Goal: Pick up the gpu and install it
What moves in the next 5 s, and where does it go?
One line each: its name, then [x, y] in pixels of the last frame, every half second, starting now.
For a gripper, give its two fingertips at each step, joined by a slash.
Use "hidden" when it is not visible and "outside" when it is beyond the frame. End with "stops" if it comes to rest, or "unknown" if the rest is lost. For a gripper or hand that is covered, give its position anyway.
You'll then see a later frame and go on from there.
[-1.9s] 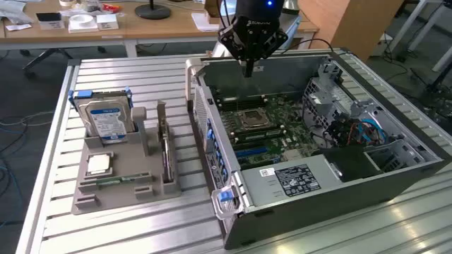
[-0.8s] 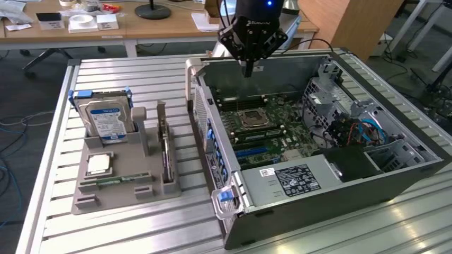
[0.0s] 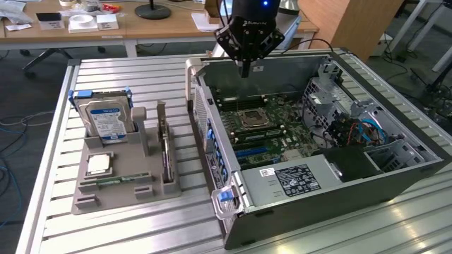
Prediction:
gripper: [243, 75]/[242, 75] [240, 75]/[240, 75] [237, 76]/[237, 76] [233, 76]/[233, 76] [229, 77]/[229, 77] [224, 77]/[224, 77] [218, 78]/[217, 78] [211, 79]/[211, 79] [204, 79]/[204, 79] [197, 80]/[196, 80] [189, 81]/[189, 81]

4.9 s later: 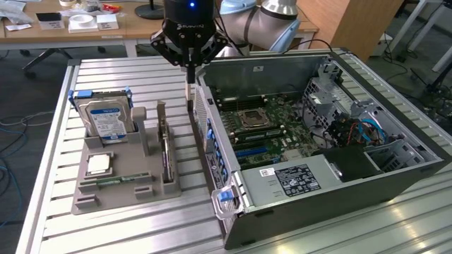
gripper: [191, 81]/[190, 81] [185, 82]/[184, 82] [180, 83]/[179, 83] [174, 83]/[174, 83] [169, 84]/[168, 84] [166, 84]/[166, 84] [166, 85]/[166, 85] [167, 87]/[166, 87] [167, 90]/[167, 90] [167, 95]/[167, 95] [167, 99]/[167, 99]

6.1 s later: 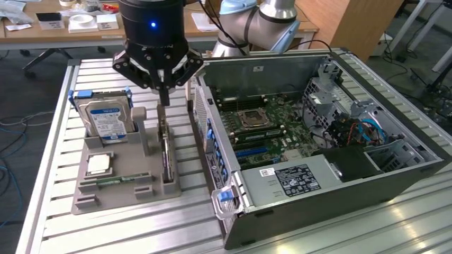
gripper: [165, 104]/[165, 104] [164, 105]/[164, 105] [164, 106]/[164, 106] [164, 107]/[163, 107] [162, 107]/[162, 107] [162, 107]/[162, 107] [162, 107]/[162, 107] [163, 107]/[161, 107] [170, 107]/[154, 108] [175, 105]/[149, 107] [175, 106]/[149, 108]

